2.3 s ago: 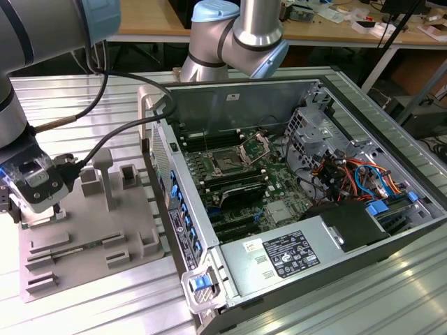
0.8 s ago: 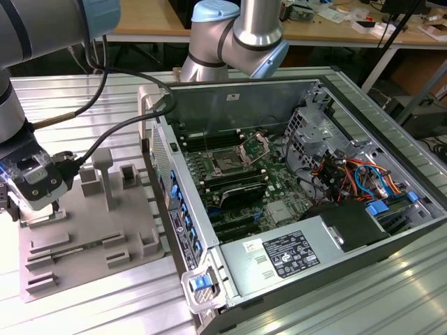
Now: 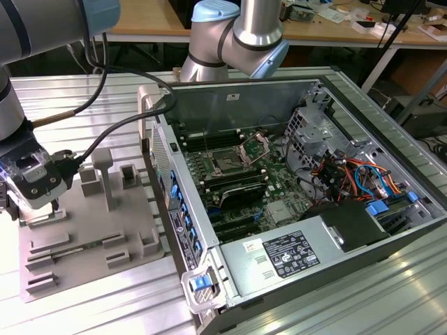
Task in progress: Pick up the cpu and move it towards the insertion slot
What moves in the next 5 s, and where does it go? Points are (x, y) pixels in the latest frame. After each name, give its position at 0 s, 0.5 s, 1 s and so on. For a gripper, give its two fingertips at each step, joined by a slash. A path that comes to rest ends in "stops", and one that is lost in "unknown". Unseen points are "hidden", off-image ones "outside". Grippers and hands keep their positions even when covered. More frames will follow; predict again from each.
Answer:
silver CPU chip: (35, 211) (34, 210) (34, 209) (34, 208) (33, 208) (33, 207) (32, 206) (31, 204) (31, 203) stops
gripper: (54, 204)/(20, 214) (54, 203)/(20, 213) (54, 203)/(19, 212) (53, 202)/(19, 212) (53, 201)/(18, 211) (52, 200)/(18, 210) (52, 199)/(17, 209) (51, 198)/(16, 208) (51, 196)/(15, 206) stops

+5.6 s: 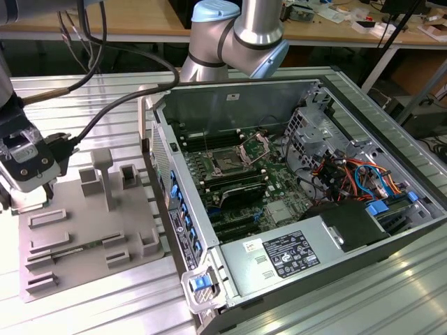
silver CPU chip: (29, 199) (28, 198) (27, 197) (26, 196) (25, 194) (24, 193) (23, 191) (23, 189) (21, 187) (20, 186) (19, 184)
gripper: (49, 193)/(12, 202) (48, 192)/(12, 201) (48, 190)/(11, 200) (47, 189)/(10, 199) (46, 188)/(9, 198) (46, 187)/(9, 197) (46, 186)/(8, 196) (44, 182)/(5, 192) (43, 181)/(5, 191) stops

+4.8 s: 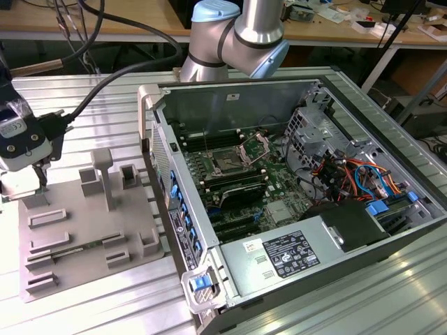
silver CPU chip: (20, 185) (19, 184) (19, 183) (18, 182) (17, 181) (16, 179) (16, 178) (15, 177) stops
gripper: (42, 179)/(3, 189) (42, 178)/(2, 188) (41, 177)/(2, 187) (41, 176)/(1, 186) (40, 175)/(0, 184) (39, 174)/outside (39, 173)/outside (39, 172)/outside stops

